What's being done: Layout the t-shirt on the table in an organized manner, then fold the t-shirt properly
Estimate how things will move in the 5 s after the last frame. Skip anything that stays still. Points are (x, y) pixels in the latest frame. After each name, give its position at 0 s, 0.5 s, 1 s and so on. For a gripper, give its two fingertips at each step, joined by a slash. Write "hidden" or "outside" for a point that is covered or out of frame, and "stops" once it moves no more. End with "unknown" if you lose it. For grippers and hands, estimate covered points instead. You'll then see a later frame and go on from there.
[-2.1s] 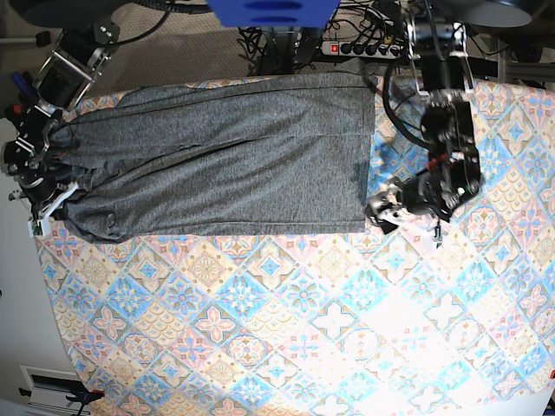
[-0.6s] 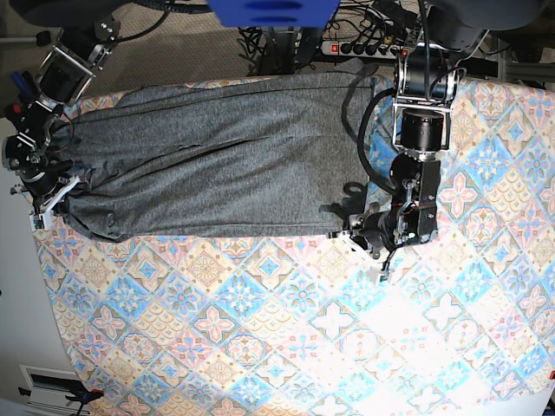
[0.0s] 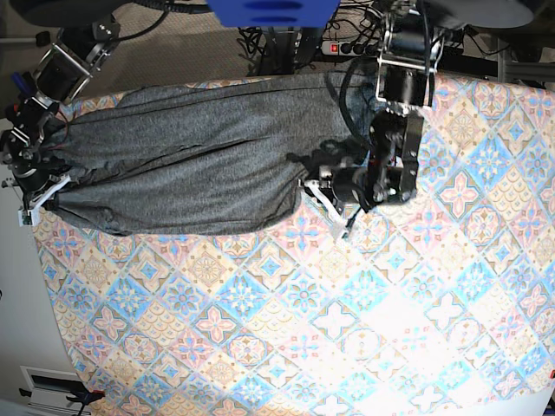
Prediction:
grey t-shirt: (213, 157) (212, 156) (210, 153) (205, 143) (201, 140) stops
robot's left gripper: (310, 199)/(309, 199) (342, 209)/(341, 209) (349, 219)/(348, 219) (368, 196)/(367, 196) (370, 178)/(369, 178) (372, 149)/(371, 149) (373, 134)/(372, 134) (379, 132)/(378, 132) (390, 155)/(369, 149) (366, 173)/(331, 162) (310, 215)/(277, 205)
robot's right gripper: (56, 198)/(55, 198) (56, 203)/(56, 203) (47, 206)/(46, 206) (44, 196)/(43, 196) (35, 184)/(35, 184) (45, 166)/(44, 165) (45, 165)/(45, 165) (40, 166)/(34, 162) (36, 168)/(30, 164) (36, 168)/(30, 164) (38, 160)/(32, 156)

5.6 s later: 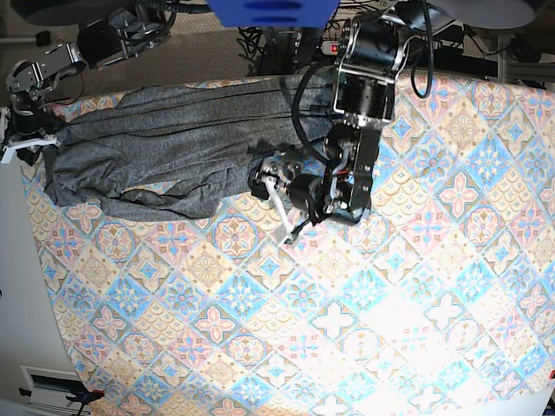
robot's left gripper: (278, 197)/(247, 188) (250, 190)/(241, 186) (246, 188)/(245, 187) (242, 237)/(241, 237) (237, 200)/(236, 199) (298, 146)/(297, 145) (314, 128)/(313, 127) (311, 119)/(310, 119) (307, 126)/(292, 115) (309, 137)/(280, 118) (313, 149)/(283, 132)
robot's right gripper: (39, 155)/(32, 150) (39, 155)/(32, 151) (38, 155)/(32, 151) (38, 155)/(32, 151) (38, 155)/(32, 150) (38, 155)/(32, 151) (46, 179)/(30, 171) (57, 188)/(41, 182) (59, 195)/(42, 190) (57, 200)/(39, 195) (130, 189)/(110, 191)

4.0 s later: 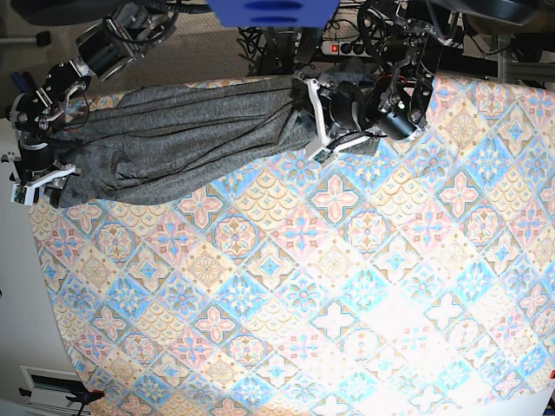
robot's left gripper: (307, 126)/(292, 115) (309, 137)/(280, 118) (313, 149)/(283, 132) (314, 148)/(284, 132) (323, 173)/(297, 160) (362, 118)/(338, 99) (371, 112)/(345, 98) (379, 102)/(356, 97) (358, 130)/(331, 124) (320, 134)/(296, 126) (309, 140)/(306, 138)
robot's right gripper: (59, 195)/(42, 190) (57, 200)/(39, 195) (130, 189)/(110, 191) (139, 179)/(119, 181) (138, 179)/(119, 181) (138, 179)/(118, 181) (138, 178)/(118, 180) (138, 172)/(119, 174) (138, 172)/(118, 174) (138, 172)/(118, 174) (130, 182)/(110, 185)

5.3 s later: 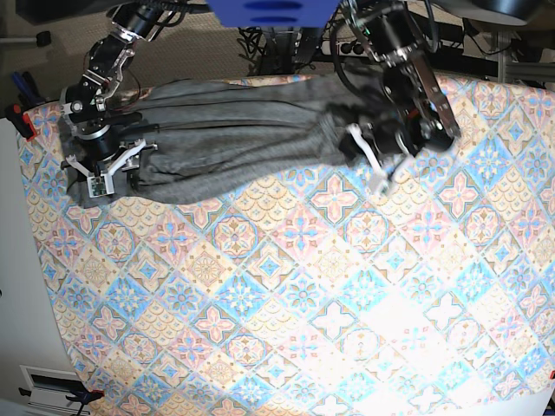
grey t-shirt: (217, 138) (247, 158) (248, 168) (234, 164) (219, 161) (216, 161) (216, 161) (216, 161) (216, 161) (220, 161) (231, 161)
robot's left gripper: (349, 162)/(345, 160) (372, 222)/(368, 221) (357, 232)/(353, 230) (303, 222)/(299, 220) (209, 208)/(204, 206) (199, 199)/(177, 184) (200, 226)/(182, 211) (317, 208)/(300, 200) (332, 201)/(315, 193) (357, 205)/(340, 199) (368, 199)/(352, 192)
robot's right gripper: (130, 182)/(110, 185) (119, 180)/(98, 181) (121, 179)/(101, 179) (120, 178)/(100, 178) (107, 170)/(87, 169) (104, 169)/(84, 167) (88, 160)/(69, 156) (70, 169)/(48, 158) (105, 133)/(89, 119) (129, 147)/(114, 135) (170, 153)/(150, 147)

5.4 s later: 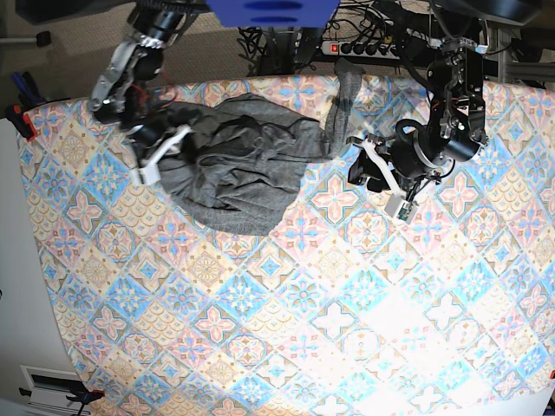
grey t-shirt: (240, 160) (245, 158) (177, 162) (164, 165) (165, 167) (166, 169) (170, 169) (174, 168) stops
robot's left gripper: (368, 196)/(352, 190) (367, 192)/(352, 186) (369, 192)/(353, 186) (378, 194)/(362, 188) (381, 185)/(366, 180) (381, 185)/(366, 180) (375, 186)/(360, 182) (371, 190)/(356, 185) (367, 189)/(352, 185) (351, 182)/(336, 178) (345, 191)/(330, 186)
robot's right gripper: (201, 142)/(192, 142) (178, 135)/(175, 135) (108, 169)/(105, 168) (85, 198)/(81, 198) (170, 177)/(167, 177) (210, 177)/(206, 177) (220, 174)/(203, 177) (265, 163)/(247, 167) (234, 164)/(234, 164) (197, 197)/(197, 197) (118, 241)/(118, 241)

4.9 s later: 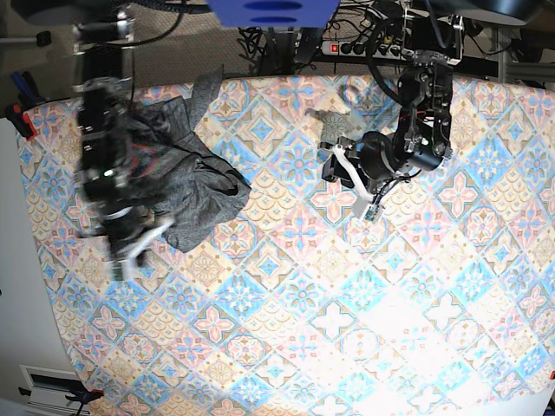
grey t-shirt: (174, 168) (179, 168) (188, 168) (205, 164) (222, 160) (232, 158) (232, 158) (232, 158) (232, 157) (223, 164) (194, 199)
robot's left gripper: (343, 191)/(328, 186) (343, 191)/(327, 186) (345, 196)/(329, 191) (344, 194)/(328, 189) (343, 193)/(328, 188) (223, 222)/(208, 211) (202, 181)/(194, 173) (239, 135)/(238, 134) (248, 125)/(248, 124) (210, 141)/(210, 140) (212, 215)/(212, 215)
robot's right gripper: (141, 248)/(141, 248) (124, 209)/(123, 209) (145, 166)/(144, 166) (162, 130)/(162, 130) (194, 125)/(193, 125) (193, 127)/(193, 127) (193, 127)/(193, 127) (177, 159)/(177, 159) (181, 128)/(180, 128) (162, 141)/(162, 141) (131, 147)/(130, 147)

